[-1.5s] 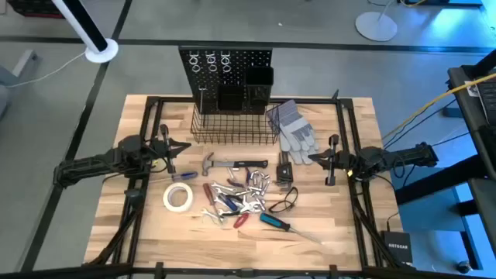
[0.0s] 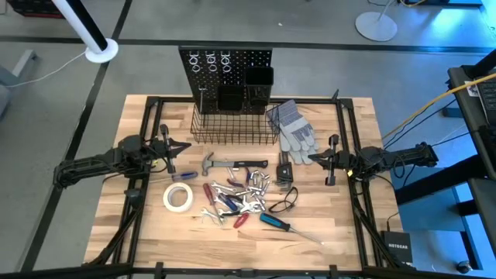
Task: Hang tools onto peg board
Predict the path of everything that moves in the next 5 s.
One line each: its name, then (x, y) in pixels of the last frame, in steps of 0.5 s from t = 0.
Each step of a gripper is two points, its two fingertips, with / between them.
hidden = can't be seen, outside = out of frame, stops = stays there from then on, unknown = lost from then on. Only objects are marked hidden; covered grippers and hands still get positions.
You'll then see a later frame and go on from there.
robot's left gripper: (192, 145)/(192, 145) (192, 145)/(192, 145) (192, 145)/(192, 145) (191, 144)/(191, 144) (190, 142)/(190, 142) (195, 151)/(195, 151) (222, 167)/(222, 167) (259, 181)/(259, 181) (275, 178)/(275, 178) stops
robot's right gripper: (308, 157)/(308, 157) (308, 157)/(308, 157) (308, 157)/(308, 157) (309, 153)/(309, 153) (308, 154)/(308, 149) (297, 167)/(298, 158) (290, 173)/(293, 162) (291, 172)/(296, 164) (291, 179)/(298, 172) (289, 175)/(296, 171) (287, 174)/(294, 171)

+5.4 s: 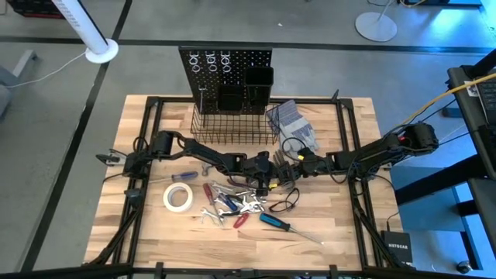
black hex key set: (284, 170) (283, 170) (283, 171) (283, 175) (285, 178) (286, 180) (287, 182) (287, 182) (289, 184) stops
robot's left gripper: (275, 178)/(275, 178) (275, 177)/(275, 177) (276, 178)/(276, 178) (276, 179)/(276, 179) (277, 179)/(277, 179) (277, 182)/(277, 182) (271, 173)/(269, 179) (268, 169)/(266, 174) (267, 178)/(266, 180) (267, 178)/(266, 178) (269, 173)/(269, 173)

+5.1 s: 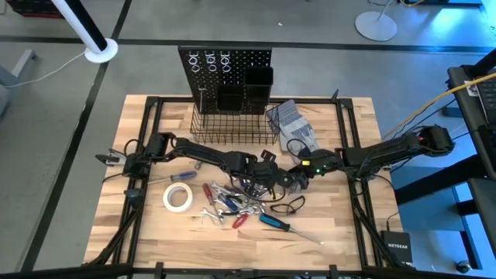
black hex key set: (291, 183) (286, 177) (287, 171) (286, 170) (281, 168) (277, 165) (276, 163) (274, 162) (274, 164) (275, 166) (273, 159)
robot's left gripper: (269, 171)/(269, 171) (269, 168)/(269, 169) (269, 166)/(269, 166) (269, 166)/(269, 166) (266, 168)/(266, 169) (251, 157)/(251, 157) (254, 159)/(254, 160) (253, 162)/(253, 162) (254, 164)/(253, 165) (254, 164)/(254, 165) (246, 154)/(245, 155)
robot's right gripper: (287, 179)/(289, 174) (290, 178)/(290, 173) (288, 173)/(290, 166) (288, 168)/(289, 159) (291, 166)/(290, 153) (295, 175)/(294, 159) (288, 175)/(290, 159) (284, 170)/(288, 154) (282, 173)/(285, 158) (276, 172)/(277, 164) (276, 167)/(277, 162)

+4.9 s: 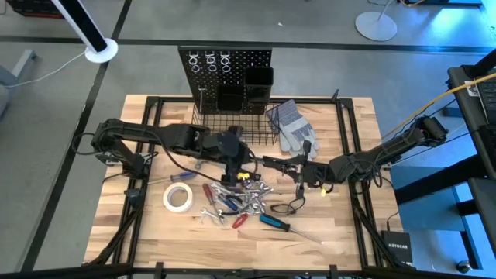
black hex key set: (274, 163) (270, 146) (266, 132) (262, 126) stops
robot's left gripper: (250, 156)/(250, 157) (207, 147)/(207, 148) (196, 154)/(196, 155) (204, 161)/(204, 162) (206, 144)/(206, 146) (205, 132)/(209, 139) (205, 131)/(208, 138) (207, 139)/(210, 146) (215, 182)/(215, 190) (224, 199)/(224, 207) (224, 200)/(224, 207)
robot's right gripper: (276, 169)/(277, 164) (274, 152)/(275, 147) (271, 134)/(272, 130) (264, 127)/(265, 123) (263, 124)/(265, 120) (262, 125)/(264, 119) (262, 125)/(265, 116) (270, 132)/(271, 122) (283, 188)/(282, 177) (284, 209)/(283, 198) (280, 224)/(280, 213)

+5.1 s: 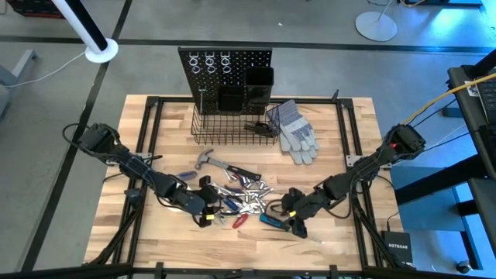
teal-handled screwdriver: (289, 228) (289, 228) (289, 228) (289, 226) (290, 223) (286, 218) (275, 205) (260, 194) (246, 184) (233, 174) (221, 160)
robot's left gripper: (224, 200)/(224, 207) (225, 208)/(224, 216) (225, 208)/(224, 216) (225, 208)/(224, 216) (225, 208)/(224, 216) (225, 208)/(225, 216) (233, 210)/(232, 219) (246, 192)/(245, 201) (241, 185)/(240, 194) (242, 169)/(241, 179) (237, 151)/(238, 159)
robot's right gripper: (282, 227)/(282, 217) (296, 245)/(297, 236) (294, 237)/(295, 226) (291, 228)/(292, 221) (292, 225)/(292, 223) (287, 225)/(287, 223) (273, 205)/(274, 203) (259, 195)/(259, 192) (242, 190)/(242, 187) (233, 174)/(233, 171) (230, 159)/(230, 155)

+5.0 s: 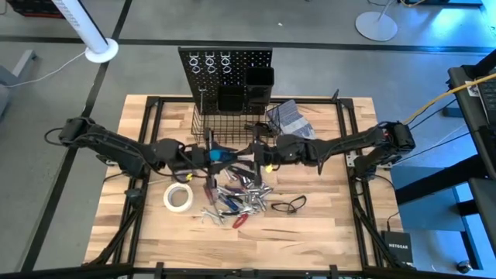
teal-handled screwdriver: (221, 160) (218, 129) (188, 80) (189, 50) (190, 39) (190, 39) (191, 42) (197, 48) (197, 52) (192, 56) (191, 57)
robot's left gripper: (237, 151)/(238, 159) (230, 116)/(232, 124) (200, 64)/(204, 72) (197, 28)/(202, 34) (185, 14)/(190, 21) (186, 18)/(191, 24) (195, 29)/(200, 34) (199, 42)/(204, 47) (196, 43)/(203, 51) (176, 29)/(185, 39) (188, 58)/(193, 73)
robot's right gripper: (230, 159)/(230, 155) (241, 133)/(244, 123) (248, 134)/(251, 122) stops

